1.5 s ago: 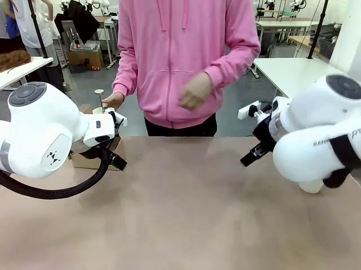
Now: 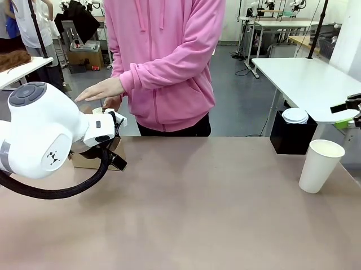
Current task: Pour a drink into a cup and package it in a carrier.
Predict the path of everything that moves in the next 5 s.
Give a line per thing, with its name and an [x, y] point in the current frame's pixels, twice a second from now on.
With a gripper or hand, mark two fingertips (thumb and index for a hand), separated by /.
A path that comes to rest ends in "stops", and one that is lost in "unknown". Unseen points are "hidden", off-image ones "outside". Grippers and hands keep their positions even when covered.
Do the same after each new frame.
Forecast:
white paper cup: [320, 167] [320, 167] [320, 167] [320, 167] [320, 167] [319, 166] [315, 166] [312, 166] [311, 166] [298, 158] [270, 139]
glass French press: [107, 128] [107, 128] [107, 128] [107, 128] [107, 128] [107, 128] [107, 128] [108, 120] [111, 98] [115, 85] [123, 85]
hand on the right: [86, 100]/[75, 101] [89, 104]/[77, 104] [91, 106]/[79, 106] [94, 111]/[83, 107] [96, 112]/[87, 109] [97, 113]/[88, 111] [98, 113]/[89, 111] [100, 103]/[90, 101] [106, 77]/[94, 75] [113, 61]/[100, 59] [123, 60]/[109, 58]
robot's right gripper: [330, 111]/[334, 124] [335, 106]/[340, 119] outside [347, 150]/[353, 165] [337, 154]/[343, 168] [328, 153]/[331, 166] [315, 156]/[319, 169] [302, 158]/[307, 172] [296, 159]/[300, 172] [296, 160]/[299, 171] [283, 136]/[284, 145]

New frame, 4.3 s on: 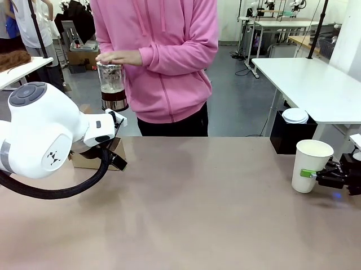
white paper cup: [310, 166] [281, 146] [253, 127] [234, 116] [229, 119] [225, 122] [222, 124] stops
glass French press: [112, 86] [120, 85] [128, 84] [141, 86] [162, 90] [183, 95] [196, 97] [198, 96] [199, 94] stops
hand on the left: outside outside outside [129, 68]/[129, 78] [153, 69]/[153, 80] [178, 70]/[176, 82] [195, 70]/[192, 83] [201, 68]/[199, 81] [207, 66]/[205, 80] [210, 65]/[208, 79] [212, 64]/[209, 78]
hand on the right: [109, 61]/[96, 59] [119, 60]/[105, 58] [129, 60]/[115, 57] [144, 60]/[132, 59] [165, 62]/[162, 64] [186, 64]/[191, 70] [200, 66]/[212, 76] [205, 68]/[217, 80] [209, 69]/[223, 85] [211, 70]/[225, 86] [213, 70]/[226, 86]
robot's right gripper: [296, 160]/[299, 171] [294, 152]/[297, 163] [253, 117]/[251, 123] [221, 114]/[216, 119] [216, 119]/[210, 125] stops

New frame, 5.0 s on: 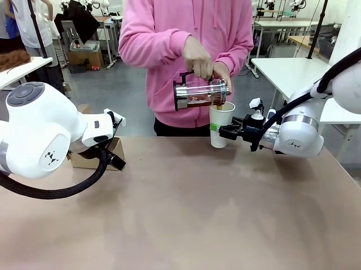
glass French press: [201, 93] [193, 98] [185, 102] [117, 118] [106, 125] [102, 127] stops
white plastic lid: hidden hidden hidden hidden hidden hidden hidden hidden [283, 63] [255, 83] [228, 103]
hand on the left: [212, 64]/[209, 78] [191, 72]/[190, 86] [171, 81]/[171, 94] [111, 96]/[112, 106] outside outside [151, 119]/[151, 129] [177, 117]/[177, 129] [204, 115]/[202, 130] [206, 116]/[207, 134] [209, 117]/[211, 138]
hand on the right: [213, 70]/[226, 86] [193, 69]/[203, 81] [173, 67]/[180, 76] [120, 94]/[105, 96] [108, 102]/[95, 100] [165, 101]/[164, 105] [234, 90]/[245, 102] [254, 75]/[267, 86] [273, 59]/[289, 70] [244, 80]/[255, 90] [215, 100]/[220, 111]

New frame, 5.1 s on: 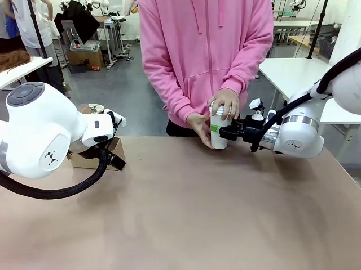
white paper cup: [221, 125] [221, 125] [221, 125] [221, 125] [221, 125] [233, 99] [244, 79] [247, 78] stops
glass French press: [102, 127] [102, 127] [102, 127] [102, 127] [102, 127] [126, 121] [178, 109] [244, 89] [269, 70] [281, 55] hidden
white plastic lid: [222, 107] [222, 107] [222, 107] [222, 107] [223, 107] [236, 74] [249, 48] [252, 45] stops
hand on the left: [209, 118]/[212, 138] [196, 117]/[200, 133] [183, 117]/[189, 128] [139, 123]/[145, 131] [104, 106]/[99, 110] [124, 97]/[117, 101] [174, 89]/[170, 95] [219, 84]/[219, 92] outside [281, 44]/[280, 53] [296, 44]/[297, 51]
hand on the right: [209, 104]/[213, 115] [218, 97]/[222, 108] [228, 90]/[231, 100] outside outside outside [230, 119]/[230, 125] outside outside outside outside
robot's left gripper: [123, 169]/[104, 157] [123, 169]/[104, 157] [123, 169]/[104, 157] [123, 169]/[104, 157] [123, 169]/[104, 157] [123, 169]/[105, 157] [123, 169]/[105, 157] [123, 169]/[105, 157] [123, 169]/[105, 157] [123, 169]/[104, 156] [114, 139]/[91, 128]
robot's right gripper: [216, 121]/[210, 126] [216, 122]/[210, 127] [216, 121]/[210, 127] [216, 121]/[210, 127] [216, 121]/[210, 127] [226, 91]/[219, 97] [236, 73]/[231, 78] stops

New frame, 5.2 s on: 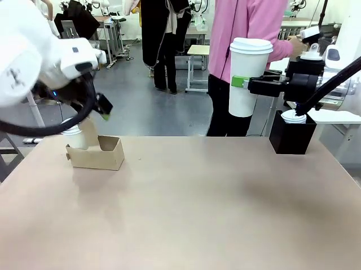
cardboard cup carrier: [95, 147] [95, 147] [95, 147] [95, 147] [95, 147] [95, 147] [97, 144] [98, 141] [122, 140] [153, 156] [168, 170]
white lidded cup: [78, 140] [78, 140] [78, 140] [78, 140] [78, 140] [78, 140] [79, 136] [80, 133] [104, 132] [137, 149] [152, 163]
hand on the left: [306, 43]/[308, 50] [306, 46]/[309, 52] [310, 51]/[314, 57] outside outside outside outside [227, 82]/[223, 84] [212, 80]/[209, 81] [202, 79]/[199, 80] outside
robot's left gripper: [109, 120]/[83, 111] [88, 107]/[61, 102] [92, 113]/[66, 111] [94, 113]/[68, 111] [89, 117]/[83, 117] [90, 117]/[85, 116] [89, 117]/[88, 117] [91, 113]/[90, 113] [116, 100]/[116, 100] [153, 122]/[153, 122] [171, 139]/[171, 139]

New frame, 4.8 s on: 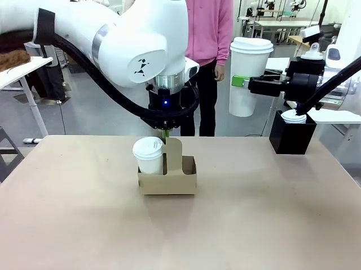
white paper cup: [247, 78] [247, 78] [247, 78] [240, 83] [229, 91] [217, 100] [215, 105] [209, 119] [205, 132] [203, 140] [200, 148]
white plastic lid: [252, 46] [252, 46] [252, 46] [244, 52] [231, 63] [218, 74] [217, 80] [212, 94] [207, 108] [204, 117] [201, 126]
cardboard cup carrier: [167, 169] [170, 172] [173, 175] [175, 176] stops
white lidded cup: [151, 161] [154, 164] [157, 168] [159, 168] stops
hand on the left: outside outside outside outside outside [160, 111]/[157, 114] [162, 122]/[159, 126] [155, 134]/[152, 137] [152, 135]/[148, 139] [155, 135]/[151, 139] [159, 134]/[155, 138]
hand on the right: [216, 77]/[217, 80] [216, 84]/[216, 87] [215, 90]/[216, 94] outside outside outside [230, 120]/[230, 124] outside [225, 117]/[225, 122] outside outside
robot's left gripper: [167, 135]/[166, 135] [179, 146]/[178, 146] [180, 145]/[179, 145] [192, 143]/[167, 142] [187, 131]/[164, 130] [149, 123]/[122, 117] [140, 126]/[114, 118] [125, 132]/[103, 123] [106, 138]/[89, 124] [98, 145]/[85, 131] [99, 143]/[85, 129]
robot's right gripper: [237, 74]/[232, 79] [237, 74]/[232, 79] [237, 74]/[232, 79] [237, 74]/[233, 79] [225, 87]/[222, 91] [207, 97]/[210, 103] [207, 99]/[211, 105] [194, 117]/[203, 126] [191, 127]/[202, 136] [186, 136]/[197, 146] [185, 144]/[196, 154]

